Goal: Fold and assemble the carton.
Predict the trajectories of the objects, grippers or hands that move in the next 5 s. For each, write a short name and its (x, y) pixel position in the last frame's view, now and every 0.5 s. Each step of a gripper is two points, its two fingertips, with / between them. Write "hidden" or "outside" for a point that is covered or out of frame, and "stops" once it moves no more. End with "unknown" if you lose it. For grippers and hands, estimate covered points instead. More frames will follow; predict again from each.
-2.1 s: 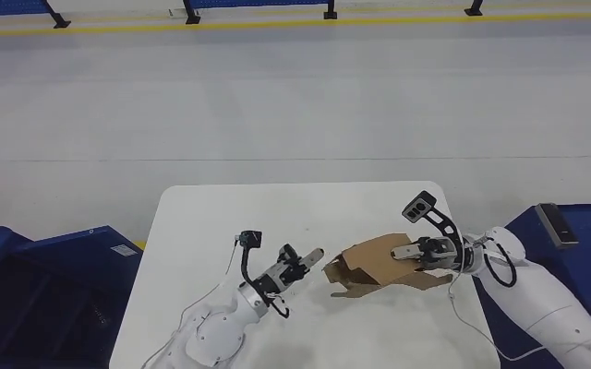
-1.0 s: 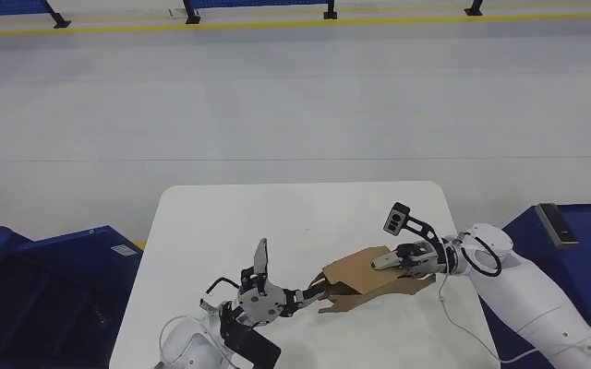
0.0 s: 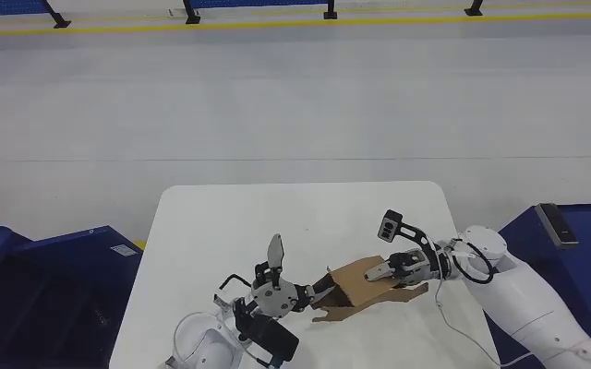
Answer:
brown cardboard carton: (364, 288) (372, 275) (368, 246) (371, 254) (374, 251) (372, 256) (372, 257) (374, 251) (371, 262) (370, 267) (370, 270)
robot's left gripper: (286, 237)/(337, 287) (282, 230)/(339, 281) (264, 239)/(320, 291) (273, 239)/(327, 277) (264, 238)/(317, 272) (280, 237)/(332, 273) (276, 234)/(330, 267) (278, 234)/(333, 273) (285, 233)/(338, 270) (296, 238)/(348, 278) (286, 233)/(339, 273)
robot's right gripper: (364, 278)/(364, 278) (372, 264)/(372, 265) (376, 242)/(376, 242) (378, 258)/(377, 258) (386, 241)/(386, 241) (381, 255)/(381, 255) (384, 253)/(384, 253) (381, 249)/(381, 249) (376, 258)/(376, 258) (372, 264)/(372, 264) (376, 265)/(375, 265)

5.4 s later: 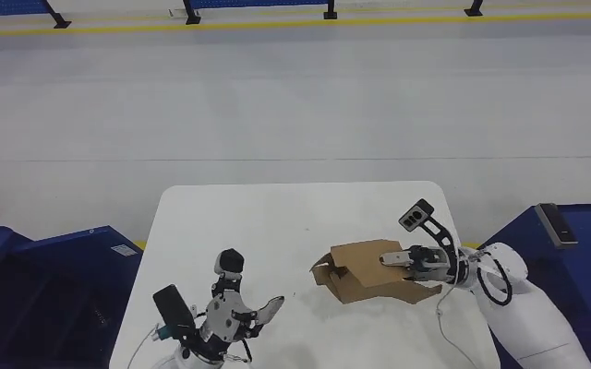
brown cardboard carton: (370, 272) (378, 248) (375, 239) (358, 252) (352, 261) (345, 266) (348, 263) (345, 249) (344, 254) (342, 259) (344, 260)
robot's left gripper: (238, 249)/(286, 304) (241, 239)/(234, 266) (263, 256)/(259, 261) (280, 258)/(289, 266) (292, 260)/(302, 269) (294, 262)/(311, 271) (287, 259)/(308, 265) (262, 244)/(259, 250) (276, 255)/(306, 269) (274, 247)/(312, 253) (275, 248)/(313, 252)
robot's right gripper: (379, 260)/(378, 260) (390, 210)/(390, 210) (384, 210)/(383, 210) (366, 230)/(366, 231) (358, 241)/(357, 242) (349, 246)/(349, 246) (354, 245)/(353, 245) (352, 234)/(352, 234) (349, 247)/(349, 247) (345, 253)/(345, 254) (342, 254)/(342, 254)

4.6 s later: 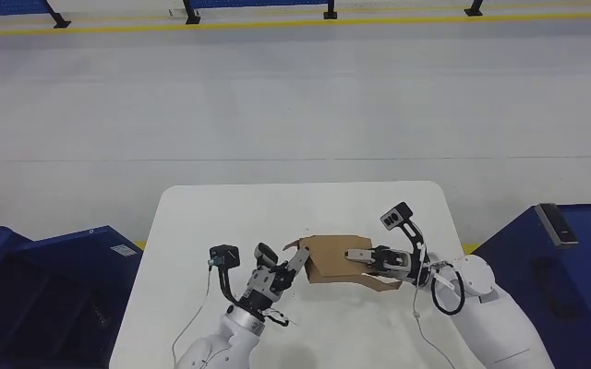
brown cardboard carton: (342, 260) (344, 260) (347, 261) (349, 261) (356, 261) (354, 267) (351, 272) (352, 273) (353, 275) (357, 280) (359, 274)
robot's left gripper: (272, 244)/(310, 250) (278, 248)/(315, 254) (273, 246)/(303, 252) (274, 252)/(306, 259) (247, 236)/(274, 236) (262, 223)/(293, 241) (276, 237)/(308, 262) (274, 234)/(299, 254) (267, 235)/(299, 249) (280, 246)/(312, 266) (273, 241)/(304, 260)
robot's right gripper: (344, 254)/(344, 254) (341, 255)/(341, 255) (355, 245)/(354, 245) (358, 248)/(358, 248) (376, 239)/(376, 240) (351, 246)/(351, 246) (352, 248)/(352, 248) (352, 249)/(352, 250) (352, 251)/(352, 252) (352, 254)/(352, 255) (357, 250)/(357, 251)

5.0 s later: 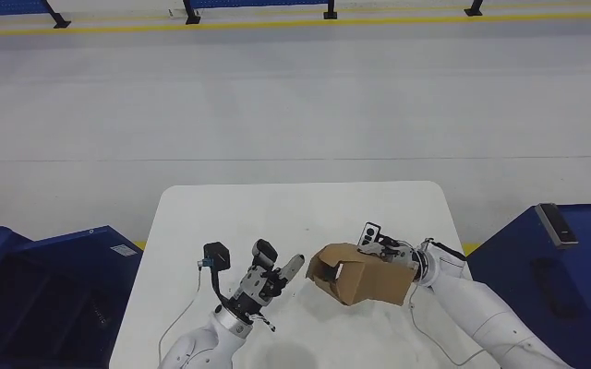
robot's left gripper: (273, 241)/(304, 260) (286, 251)/(319, 275) (286, 255)/(317, 277) (290, 256)/(326, 277) (288, 252)/(321, 272) (289, 244)/(322, 263) (290, 244)/(326, 264) (289, 238)/(322, 257) (291, 238)/(329, 264) (282, 236)/(314, 266) (241, 224)/(273, 243)

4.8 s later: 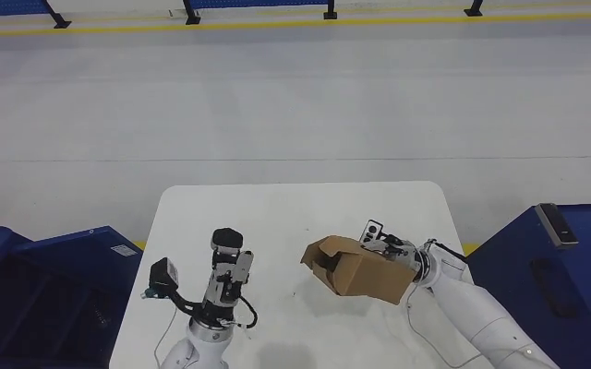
brown cardboard carton: (358, 268) (358, 273) (361, 280) (361, 277) (360, 274) (357, 275) stops
robot's left gripper: (232, 227)/(250, 257) (268, 233)/(305, 260) (281, 243)/(317, 276) (273, 238)/(310, 268) (281, 242)/(318, 276) (274, 236)/(309, 261) (282, 247)/(319, 270) (283, 251)/(321, 274) (286, 256)/(324, 280) (289, 255)/(327, 277) (278, 247)/(312, 268)
robot's right gripper: (361, 246)/(361, 246) (359, 251)/(359, 251) (356, 255)/(356, 256) (355, 251)/(355, 252) (349, 250)/(349, 251) (350, 252)/(350, 252) (345, 253)/(345, 253) (344, 255)/(344, 255) (343, 255)/(342, 256) (341, 258)/(341, 259) (346, 252)/(346, 252)

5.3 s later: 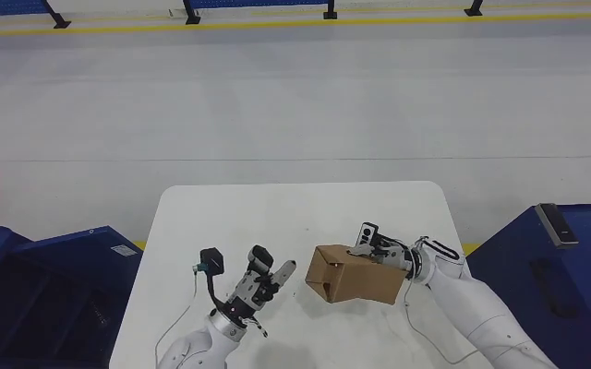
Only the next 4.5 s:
brown cardboard carton: (356, 274) (354, 280) (352, 280) (362, 254) (360, 265) (354, 268) (344, 267) (334, 264) stops
robot's left gripper: (268, 247)/(295, 265) (279, 255)/(314, 276) (271, 245)/(294, 269) (265, 252)/(288, 253) (276, 261)/(300, 260) stops
robot's right gripper: (346, 252)/(346, 252) (341, 258)/(341, 259) (343, 259)/(343, 260) (345, 231)/(345, 231) (355, 247)/(355, 247) (359, 257)/(359, 257) (350, 253)/(350, 254) (327, 222)/(330, 255) (343, 168)/(354, 220) (376, 168)/(382, 198)

